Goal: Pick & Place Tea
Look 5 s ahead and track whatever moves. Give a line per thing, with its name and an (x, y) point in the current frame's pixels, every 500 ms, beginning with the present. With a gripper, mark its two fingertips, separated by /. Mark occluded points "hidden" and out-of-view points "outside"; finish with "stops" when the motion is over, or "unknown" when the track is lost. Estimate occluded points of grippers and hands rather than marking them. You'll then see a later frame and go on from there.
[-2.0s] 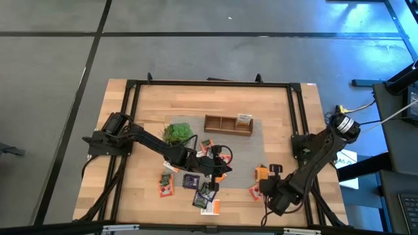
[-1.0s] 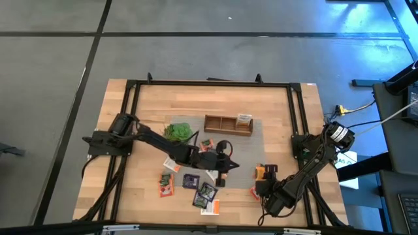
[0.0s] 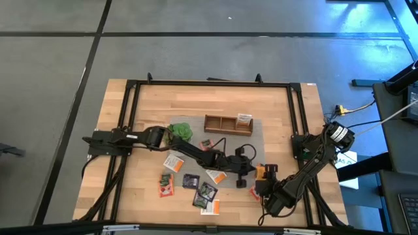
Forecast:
red-orange tea packet: (261, 172) (261, 171) (263, 170) (263, 170) (265, 170) (265, 171) (265, 172) (265, 173) (263, 178) (262, 184) (261, 189)
robot's left gripper: (256, 169)/(256, 169) (257, 171)/(257, 171) (259, 173)/(259, 173) (257, 174)/(257, 175) (257, 175)/(257, 175) (257, 175)/(257, 175) (257, 175)/(257, 175) (255, 174)/(255, 175) (254, 179)/(254, 179) (253, 178)/(253, 178) (243, 177)/(242, 178)
robot's right gripper: (263, 185)/(263, 177) (260, 184)/(261, 175) (262, 183)/(264, 174) (262, 182)/(264, 175) (263, 180)/(264, 177) (263, 178)/(263, 178) (262, 179)/(262, 179) (263, 183)/(263, 183) (262, 188)/(262, 188) (263, 203)/(263, 203) (263, 198)/(263, 198)

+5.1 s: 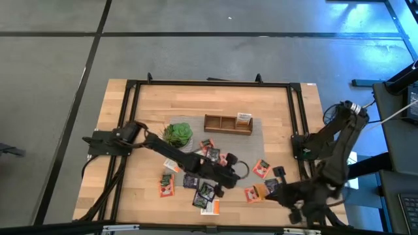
red-orange tea packet: (261, 191) (258, 204) (256, 200) (249, 196) (244, 192) (241, 192) (241, 192) (242, 171) (242, 167) (241, 165) (240, 163)
robot's left gripper: (240, 178)/(240, 179) (239, 183)/(238, 184) (242, 182)/(240, 187) (241, 186)/(238, 194) (241, 187)/(239, 194) (240, 190)/(239, 195) (240, 192)/(240, 192) (242, 170)/(242, 170) stops
robot's right gripper: (265, 197)/(265, 197) (267, 211)/(267, 211) (259, 201)/(259, 201) (253, 201)/(253, 200) (249, 198)/(249, 198) (244, 195)/(244, 194) (249, 196)/(244, 189) (245, 167)/(244, 155) (246, 170)/(245, 161) (246, 169)/(246, 166) (246, 164)/(246, 164)

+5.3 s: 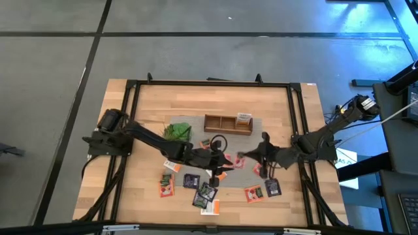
red-orange tea packet: (239, 161) (233, 141) (228, 120) stops
robot's left gripper: (234, 166)/(233, 170) (227, 173)/(226, 177) (225, 172)/(224, 176) (225, 172)/(224, 176) (225, 173)/(224, 177) (241, 181)/(239, 185) (258, 182)/(257, 185) (257, 173)/(257, 176) (255, 170)/(255, 174) stops
robot's right gripper: (244, 153)/(244, 153) (237, 124)/(237, 123) (233, 117)/(233, 117) (232, 117)/(232, 115) (231, 124)/(231, 120) (255, 162)/(256, 159) (261, 169)/(263, 166) (263, 165)/(265, 162) (269, 164)/(272, 162) (268, 165)/(272, 163) (268, 167)/(271, 165)

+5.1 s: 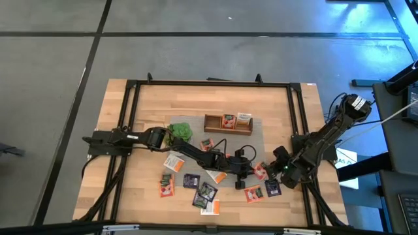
red tea packet: (261, 170) (261, 171) (261, 172) (259, 168) (254, 156) (243, 139) (231, 121) (228, 122) stops
robot's left gripper: (254, 170)/(255, 173) (254, 170)/(254, 173) (254, 170)/(254, 173) (259, 170)/(259, 173) (246, 160)/(245, 164) (228, 168)/(227, 173) (219, 167)/(219, 171) (218, 167)/(218, 171) (218, 167)/(218, 171) (218, 167)/(218, 171) (234, 180)/(232, 184)
robot's right gripper: (267, 167)/(270, 166) (265, 169)/(267, 168) (266, 169)/(266, 169) (267, 169)/(267, 169) (261, 155)/(261, 155) (245, 135)/(245, 135) (236, 119)/(236, 119) (230, 121)/(230, 121) (230, 121)/(230, 119) (234, 124)/(236, 119) (252, 179)/(253, 174)

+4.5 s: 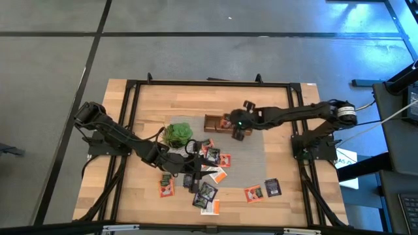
robot's left gripper: (218, 167)/(218, 171) (234, 180)/(232, 184) (260, 189)/(259, 193) (262, 185)/(262, 188) (262, 187)/(261, 190) (262, 186)/(262, 189) (262, 186)/(261, 189) (262, 188)/(261, 191) stops
robot's right gripper: (234, 124)/(236, 119) (252, 179)/(253, 174) (271, 193)/(272, 188) (272, 189)/(272, 183) (276, 184)/(277, 178) (276, 184)/(277, 178) (275, 189)/(276, 177) (275, 188)/(276, 178) (271, 187)/(271, 179) (270, 183)/(270, 179) (270, 184)/(270, 183)

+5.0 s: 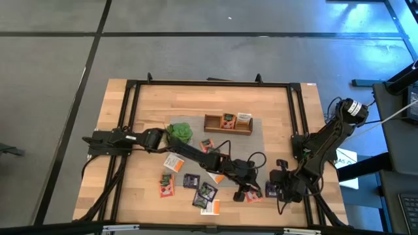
dark purple tea packet: (272, 189) (266, 198) (266, 206) (262, 219) (256, 219) (249, 215) (248, 213) (250, 203) (269, 166) (266, 143) (260, 129)
robot's left gripper: (259, 189)/(258, 192) (253, 206)/(249, 208) (261, 196)/(259, 199) (253, 208)/(249, 210) (249, 214)/(246, 216) (246, 216)/(243, 217) (245, 213)/(244, 213) (248, 202)/(247, 202) (266, 166)/(266, 166) (272, 136)/(272, 136) (244, 136)/(244, 136)
robot's right gripper: (270, 184)/(270, 183) (266, 192)/(266, 192) (268, 202)/(268, 202) (264, 220)/(264, 220) (253, 214)/(253, 214) (252, 213)/(252, 213) (252, 213)/(251, 211) (254, 186)/(257, 174) (263, 200)/(263, 186) (267, 214)/(263, 202) (261, 199)/(259, 187)

